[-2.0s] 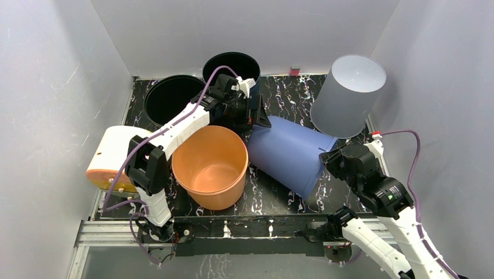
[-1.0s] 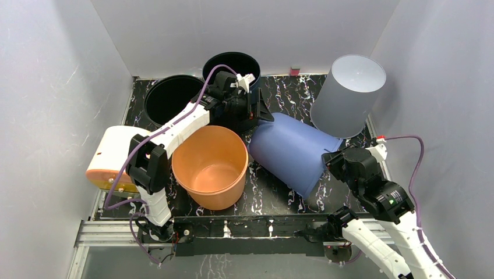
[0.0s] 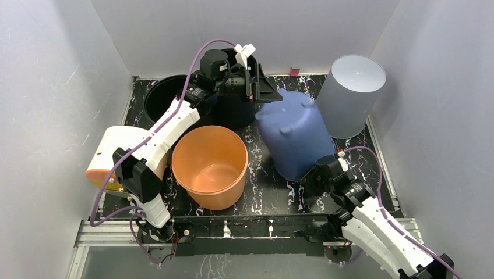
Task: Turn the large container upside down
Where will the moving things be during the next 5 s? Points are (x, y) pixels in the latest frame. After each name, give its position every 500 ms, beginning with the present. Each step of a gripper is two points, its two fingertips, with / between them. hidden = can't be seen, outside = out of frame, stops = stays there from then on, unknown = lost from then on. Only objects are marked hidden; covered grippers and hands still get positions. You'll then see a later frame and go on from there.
blue footed bucket: (296, 134) (307, 132) (310, 130) (308, 128) (287, 78) (285, 73) stops
orange bucket: (210, 167) (210, 167) (210, 167) (210, 167) (210, 167) (210, 167) (210, 167) (212, 167) (249, 151) (294, 152) (292, 155)
robot's left gripper: (272, 100)/(281, 98) (272, 99)/(281, 97) (264, 105)/(276, 106) (249, 109)/(264, 114) (237, 112)/(254, 117) (232, 118)/(249, 124) (243, 154)/(266, 169) (234, 171)/(248, 178) (260, 165)/(260, 165) (298, 132)/(298, 132) (287, 133)/(287, 133)
robot's right gripper: (298, 179)/(301, 183) (295, 177)/(302, 185) (293, 165)/(304, 175) (300, 155)/(315, 164) (285, 101)/(299, 111) (284, 109)/(298, 118) (296, 110)/(315, 120) (301, 118)/(322, 128) (315, 97)/(338, 108) (330, 93)/(356, 106) (328, 111)/(354, 122)

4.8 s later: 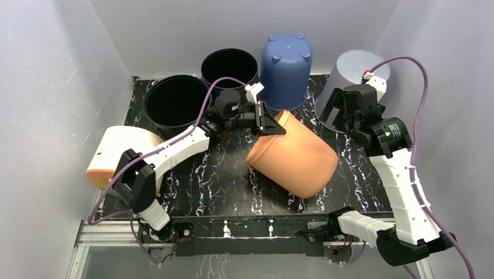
orange bucket: (293, 154) (291, 158) (293, 155) (293, 154) (291, 153) (290, 154) (290, 152) (291, 151) (290, 149) (297, 136) (300, 130)
robot's left gripper: (286, 133)/(286, 133) (275, 138)/(278, 137) (258, 141)/(270, 142) (256, 138)/(267, 140) (261, 136)/(264, 137) (260, 137)/(262, 138) (261, 137)/(263, 138) (260, 138)/(263, 139) (259, 140)/(261, 141) (258, 143)/(260, 144) (262, 153)/(264, 154)
robot's right gripper: (326, 113)/(352, 124) (318, 129)/(343, 138) (315, 136)/(339, 145) (312, 136)/(335, 146) (311, 135)/(333, 146) (311, 139)/(333, 150) (317, 149)/(338, 163) (309, 152)/(327, 165) (307, 150)/(325, 162) (308, 132)/(326, 142) (302, 119)/(320, 128)

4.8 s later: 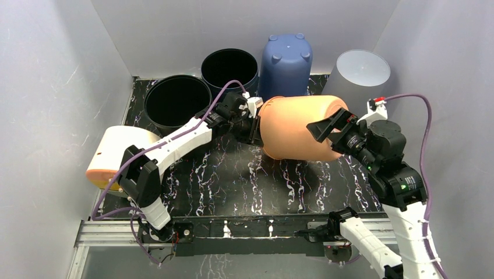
orange bucket: (302, 128) (297, 133) (286, 133) (270, 126) (271, 130) (286, 134) (329, 149) (339, 152) (350, 153) (353, 153) (355, 153)
robot's left gripper: (261, 145)/(263, 146) (260, 158)/(262, 159) (254, 163)/(265, 165) (241, 154)/(258, 159) (241, 108)/(261, 107) (263, 117)/(280, 119) (299, 138)/(315, 143) (222, 91)/(244, 93) (216, 99)/(240, 101) (232, 83)/(255, 87) (242, 74)/(263, 82)
robot's right gripper: (307, 124)/(325, 133) (298, 119)/(317, 128) (287, 117)/(303, 126) (283, 120)/(300, 130) (305, 105)/(326, 116) (320, 106)/(343, 119) (335, 103)/(360, 117) (280, 100)/(302, 107) (294, 120)/(318, 127) (296, 127)/(321, 134) (303, 129)/(327, 136)

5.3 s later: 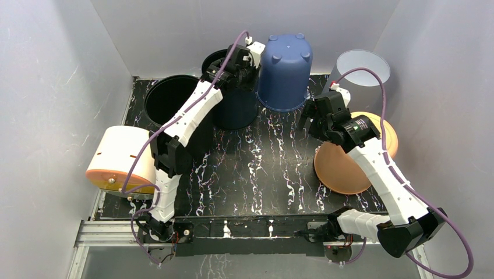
orange bucket: (355, 153) (355, 153) (366, 156) (382, 160) stops
dark navy bin: (231, 88) (243, 100) (279, 137) (265, 142) (260, 141) (258, 141) (259, 141) (260, 151) (294, 136) (303, 133) (305, 133)
robot's left gripper: (253, 83)/(256, 85) (267, 93)/(267, 93) (290, 120)/(290, 120) (256, 111)/(256, 111) (247, 109)/(247, 109) (245, 110)/(245, 110) (241, 111)/(241, 111) (239, 126)/(252, 125) (239, 115)/(256, 116) (227, 106)/(247, 108) (209, 94)/(232, 94)
robot's right gripper: (300, 126)/(324, 134) (304, 124)/(328, 133) (330, 113)/(353, 127) (312, 116)/(335, 127) (292, 136)/(312, 147) (284, 148)/(294, 158) (290, 153)/(291, 154) (294, 146)/(294, 146) (309, 100)/(309, 101) (292, 107)/(292, 106) (278, 123)/(278, 123)

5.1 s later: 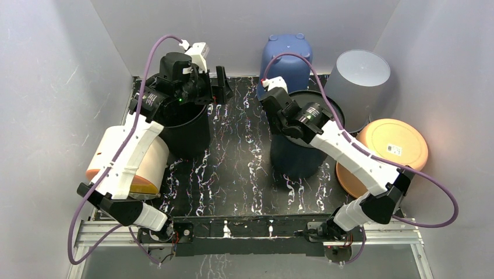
dark navy bin: (305, 133) (315, 136) stops
black ribbed bin: (177, 116) (177, 116) (177, 116) (177, 116) (177, 116) (195, 117) (213, 117) (220, 121) (222, 128) stops
robot's left gripper: (211, 93)/(233, 94) (197, 99)/(221, 100) (199, 106)/(215, 108) (204, 110)/(213, 111) (210, 110)/(211, 110) (233, 93)/(234, 93) (215, 93)/(216, 93) (203, 96)/(203, 95) (200, 106)/(200, 106) (189, 118)/(201, 111) (184, 118)/(194, 114)
robot's right gripper: (276, 124)/(277, 124) (281, 126)/(301, 122) (273, 116)/(301, 113) (273, 115)/(301, 113) (272, 114)/(300, 112) (261, 101)/(285, 102) (252, 99)/(272, 102) (241, 106)/(261, 109) (245, 111)/(266, 114) (242, 110)/(263, 114) (244, 114)/(258, 118)

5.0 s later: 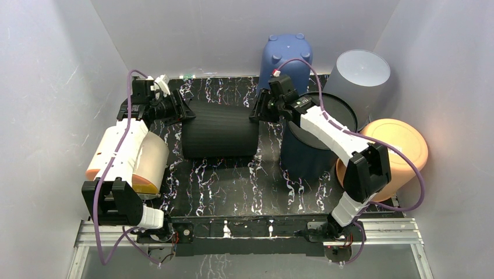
black ribbed bin: (219, 129) (217, 129) (216, 129) (216, 129) (216, 129) (219, 128) (224, 130) (223, 140) (220, 145) stops
robot's left gripper: (185, 119)/(194, 115) (185, 120)/(195, 116) (184, 121)/(194, 116) (179, 115)/(185, 113) (181, 115)/(183, 114) (182, 109)/(184, 108) (184, 113)/(186, 112) (197, 119)/(205, 116) (190, 105)/(201, 100) (180, 86)/(194, 82) (191, 109)/(205, 113)
robot's right gripper: (250, 115)/(257, 117) (252, 113)/(252, 113) (249, 103)/(258, 106) (241, 110)/(259, 115) (236, 114)/(252, 119) (237, 103)/(252, 108) (224, 90)/(239, 94) (211, 105)/(226, 108) (220, 103)/(237, 104) (258, 108)/(280, 109) (268, 93)/(291, 99)

